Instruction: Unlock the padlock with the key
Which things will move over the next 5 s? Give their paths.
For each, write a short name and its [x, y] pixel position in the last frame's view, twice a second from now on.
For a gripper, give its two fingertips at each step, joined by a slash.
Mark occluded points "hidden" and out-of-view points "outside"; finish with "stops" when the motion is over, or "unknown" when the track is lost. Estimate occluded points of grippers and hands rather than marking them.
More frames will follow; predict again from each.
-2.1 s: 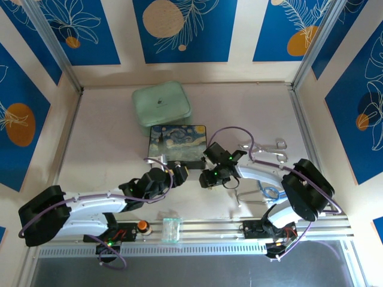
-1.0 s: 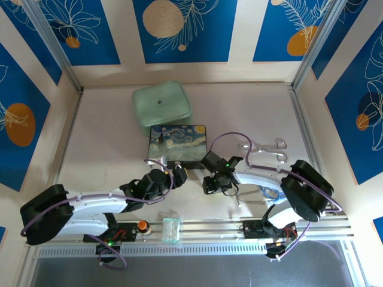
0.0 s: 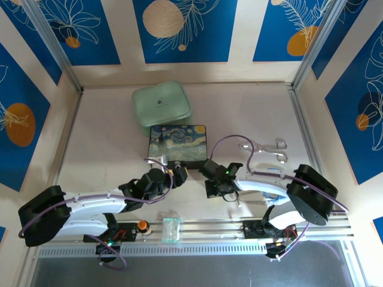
robot's left gripper: [172, 171]/[185, 170] [182, 171]/[191, 171] [189, 177]/[198, 171] [184, 172]/[185, 158] [182, 174]/[182, 158] [179, 170]/[179, 160] [177, 170]/[177, 163] [175, 168]/[175, 165] [175, 167]/[175, 167] [176, 154]/[176, 154] [175, 146]/[175, 146]
robot's right gripper: [214, 191]/[215, 191] [208, 191]/[209, 190] [200, 187]/[200, 187] [185, 173]/[185, 173] [179, 171]/[179, 171] [178, 170]/[178, 170] [179, 171]/[179, 171] [180, 172]/[180, 172] [180, 173]/[183, 172] [184, 162]/[190, 162] [178, 161]/[179, 160]

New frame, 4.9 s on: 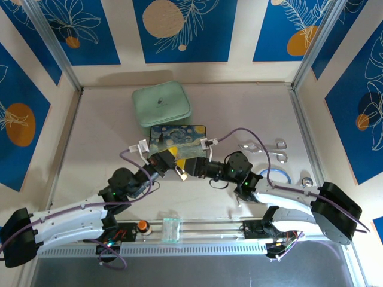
small metal key: [175, 162] [174, 157] [173, 155] [172, 155] [177, 157] [187, 165] [197, 173] [200, 177] [200, 178] [197, 179] [193, 178]
robot's left gripper: [175, 147]/[175, 147] [175, 146]/[175, 146] [175, 146]/[175, 146] [175, 147]/[175, 147] [164, 150]/[172, 146] [165, 168]/[178, 166] [169, 176]/[182, 175] [177, 172]/[187, 170] [183, 173]/[185, 173] stops
robot's right gripper: [178, 161]/[180, 160] [178, 156]/[179, 155] [178, 154]/[178, 154] [177, 154]/[177, 153] [182, 156]/[182, 156] [194, 168]/[194, 168] [203, 175]/[203, 175] [203, 178]/[203, 178] [204, 180]/[204, 180] [202, 182]/[202, 182] [197, 181]/[197, 181]

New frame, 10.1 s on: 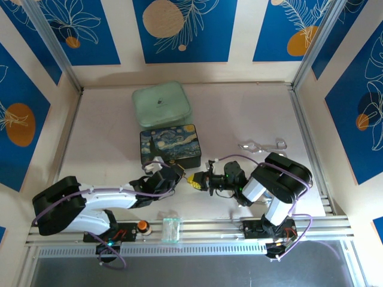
small metal key: [186, 178] [185, 176] [185, 176] [184, 175] [184, 175] [185, 175] [185, 175] [186, 174] [185, 172] [185, 169] [186, 167]
robot's left gripper: [180, 170]/[181, 169] [178, 172]/[179, 170] [176, 168]/[177, 167] [178, 169]/[179, 168] [178, 168]/[179, 167] [178, 168]/[179, 167] [181, 168]/[182, 166] [181, 167]/[181, 165] [180, 165]/[181, 164] [182, 163]/[183, 162] [184, 163]/[185, 162]
robot's right gripper: [189, 178]/[189, 178] [189, 176]/[189, 176] [189, 177]/[189, 177] [188, 176]/[188, 176] [188, 176]/[188, 176] [189, 177]/[189, 177] [189, 176]/[189, 177] [188, 174]/[188, 174] [188, 173]/[188, 173] [188, 169]/[188, 169] [188, 167]/[188, 169]

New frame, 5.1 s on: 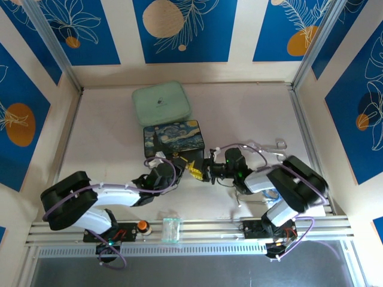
Starry Night tin box: [174, 145] [181, 147] [183, 148] [184, 149] [184, 150] [185, 150] [185, 151] [185, 151] [182, 152] [183, 151] [180, 151]
small brass padlock: [182, 164] [187, 168] [186, 172] [186, 176] [186, 176] [186, 176] [187, 176] [187, 176] [184, 179] [182, 178] hidden
small metal key: [187, 166] [192, 172] [192, 177] [192, 182] [190, 183] [191, 182] [192, 182] [192, 182] [190, 185] [186, 187] hidden
robot's left gripper: [185, 163]/[186, 161] [190, 166]/[191, 165] [189, 171]/[190, 169] [188, 175]/[189, 174] [188, 176]/[188, 175] [188, 176]/[189, 175] [189, 175]/[190, 174] [191, 175]/[191, 173] [186, 179]/[186, 178] [183, 179]/[184, 179] [173, 182]/[177, 182]
robot's right gripper: [189, 166]/[190, 170] [197, 174]/[197, 174] [196, 174]/[199, 176] [196, 187]/[202, 183] [190, 184]/[193, 179] [191, 184]/[194, 180] [194, 181]/[195, 180] [195, 181]/[196, 181] [199, 179]/[204, 178] [203, 178]/[208, 177] [204, 176]/[209, 176]

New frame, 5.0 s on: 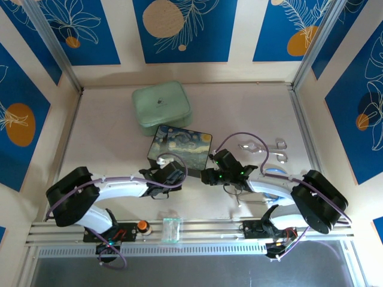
robot's left gripper: [173, 182]/[177, 182] [167, 184]/[172, 185] [169, 187]/[174, 187] [169, 187]/[174, 188] [170, 190]/[175, 191] [170, 190]/[174, 191] [175, 190]/[181, 192] [159, 170]/[182, 173] [143, 163]/[165, 162] [143, 168]/[164, 166] [142, 168]/[164, 167]
robot's right gripper: [204, 176]/[209, 176] [204, 177]/[210, 176] [204, 177]/[210, 177] [204, 177]/[210, 177] [204, 177]/[209, 177] [203, 177]/[209, 177] [203, 177]/[209, 177] [197, 180]/[211, 178] [175, 186]/[187, 182] [173, 188]/[182, 184] [172, 187]/[177, 185]

